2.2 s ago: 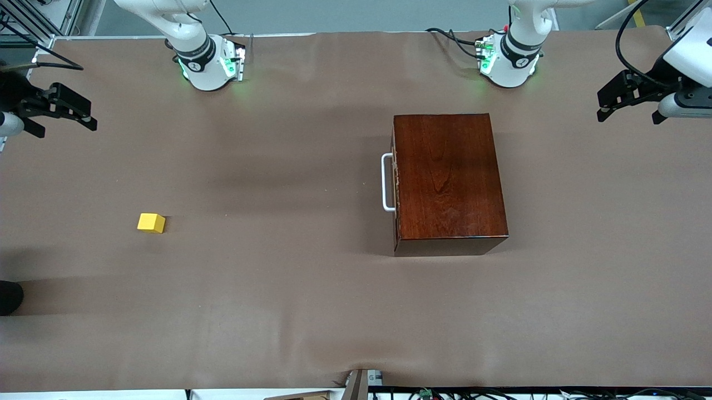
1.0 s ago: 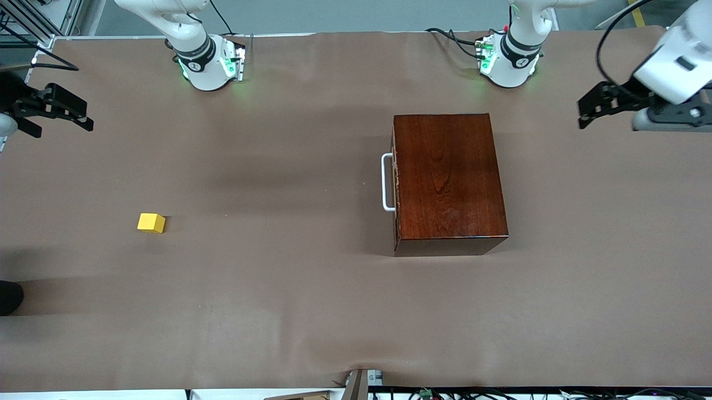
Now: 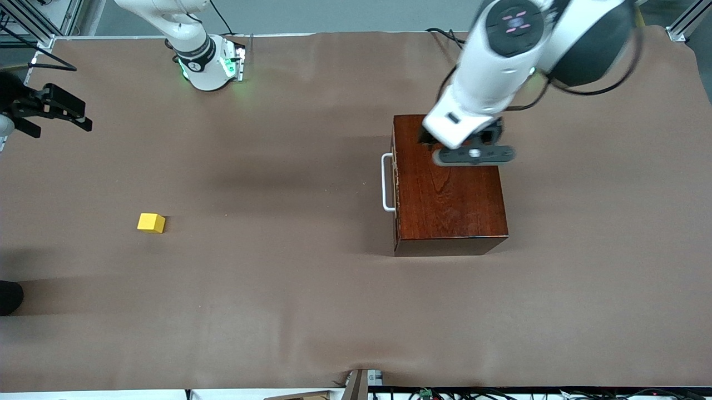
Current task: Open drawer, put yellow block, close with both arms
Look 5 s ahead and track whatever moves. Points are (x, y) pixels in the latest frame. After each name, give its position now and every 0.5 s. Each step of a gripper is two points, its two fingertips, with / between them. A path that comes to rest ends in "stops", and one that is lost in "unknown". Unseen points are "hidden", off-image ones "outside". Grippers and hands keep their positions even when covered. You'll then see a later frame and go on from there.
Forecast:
wooden drawer with white handle: (439, 183) (439, 183) (439, 183) (439, 183) (439, 183) (439, 183) (438, 183) (429, 183) (413, 184) (399, 184) (392, 184)
robot's left gripper: (431, 147)/(473, 146) (372, 161)/(409, 160) (346, 179)/(379, 178) (343, 176)/(373, 174) (355, 180)/(385, 176) (360, 180)/(389, 176) (355, 188)/(384, 182) (344, 190)/(374, 183) (328, 191)/(358, 184) (313, 191)/(344, 183) (304, 194)/(334, 185)
robot's right gripper: (42, 133)/(89, 127) (42, 133)/(89, 127) (42, 133)/(90, 127) (42, 133)/(89, 127) (42, 133)/(89, 127) (42, 133)/(89, 127) (42, 133)/(89, 127) (45, 136)/(92, 130) (46, 138)/(92, 132) (45, 143)/(91, 137) (38, 150)/(84, 146)

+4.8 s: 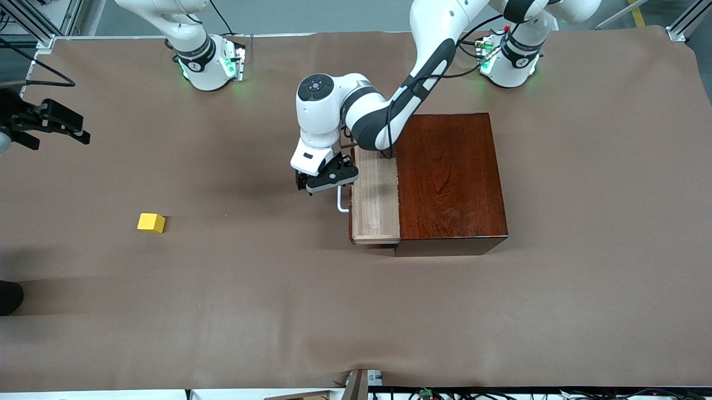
wooden drawer with white handle: (395, 184) (388, 184) (378, 184) stops
robot's left gripper: (310, 193)/(340, 184) (304, 194)/(334, 185) (293, 191)/(323, 184) (299, 189)/(330, 180) (359, 176)/(397, 163) (458, 171)/(502, 156) (533, 159)/(581, 145) (594, 143)/(644, 134) (614, 133)/(665, 128) (605, 129)/(655, 130) (611, 127)/(662, 129)
robot's right gripper: (40, 145)/(87, 140) (41, 161)/(86, 158) (44, 195)/(84, 195) (61, 215)/(98, 215) (72, 221)/(107, 224) (93, 226)/(124, 230) (107, 226)/(136, 231) (121, 227)/(149, 231) (128, 223)/(155, 228) (136, 220)/(158, 224) (139, 221)/(155, 223)

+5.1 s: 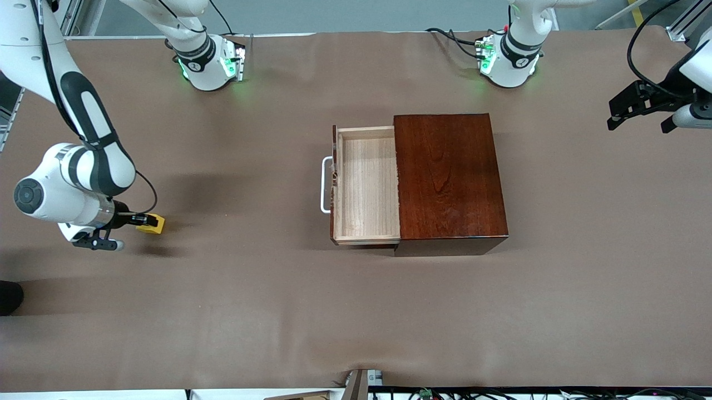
yellow block: (150, 223) (144, 222) (154, 219) (172, 215) (212, 206) (255, 191) (292, 173) (324, 162) (348, 162) (361, 165) (359, 173)
robot's right gripper: (138, 221)/(153, 223) (132, 221)/(148, 221) (138, 219)/(155, 221) (156, 212)/(173, 217) (200, 202)/(216, 210) (244, 184)/(260, 196) (281, 166)/(295, 180) (315, 152)/(325, 168) (344, 153)/(352, 171) (359, 158)/(365, 175) (358, 168)/(363, 185)

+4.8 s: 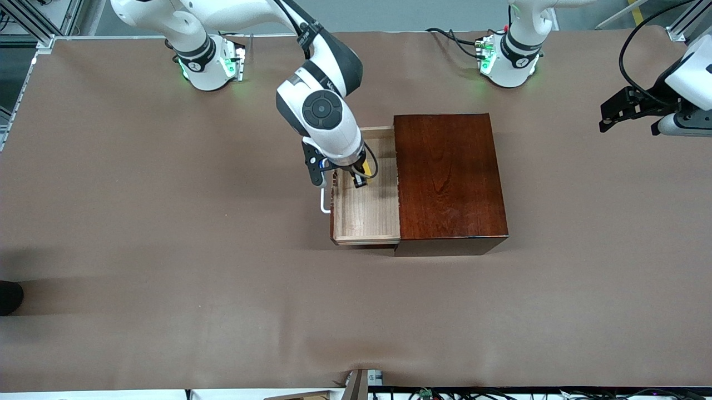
robot's left gripper: (603, 129)/(651, 131) (603, 129)/(651, 131) (596, 132)/(644, 135) (571, 134)/(618, 139) (498, 137)/(542, 137) (409, 159)/(448, 151) (339, 174)/(372, 160) (296, 183)/(325, 168) (284, 188)/(309, 174) (294, 192)/(316, 175) (300, 194)/(321, 176)
robot's right gripper: (357, 163)/(363, 180) (356, 170)/(360, 187) (351, 165)/(356, 190) (338, 169)/(342, 202) (302, 180)/(306, 217) (233, 179)/(244, 217) (164, 171)/(186, 205) (122, 157)/(156, 178) (55, 152)/(100, 151) (49, 150)/(95, 144) (48, 139)/(95, 132)

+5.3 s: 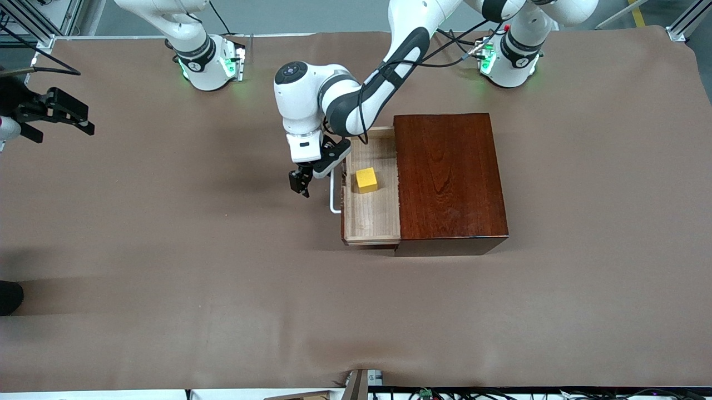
yellow block: (366, 180) (384, 179) (402, 178) hidden hidden hidden hidden hidden hidden hidden hidden
wooden drawer with white handle: (387, 184) (405, 184) (424, 183) (431, 183) (438, 183) stops
robot's left gripper: (307, 195)/(327, 176) (329, 198)/(347, 175) (349, 199)/(365, 174) (361, 200)/(375, 174) (366, 201)/(379, 174) (358, 200)/(378, 175) (380, 204)/(408, 179) (439, 200)/(476, 178) (507, 162)/(553, 148) (554, 134)/(605, 130) (567, 132)/(616, 129)
robot's right gripper: (44, 138)/(91, 131) (40, 138)/(89, 131) (39, 137)/(87, 131) (40, 137)/(89, 130) (29, 139)/(78, 134) (25, 142)/(73, 138) (28, 134)/(76, 130) stops

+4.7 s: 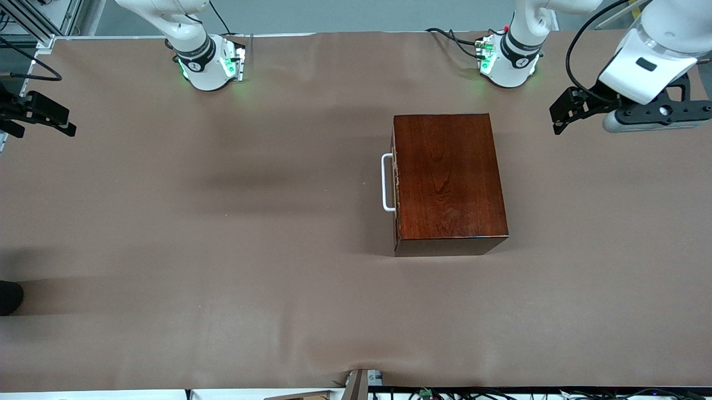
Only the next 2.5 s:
robot's left gripper: (557, 131)/(606, 129) (578, 133)/(628, 131) (587, 134)/(637, 133) (592, 136)/(641, 134) (592, 137)/(642, 134) (597, 136)/(647, 133)

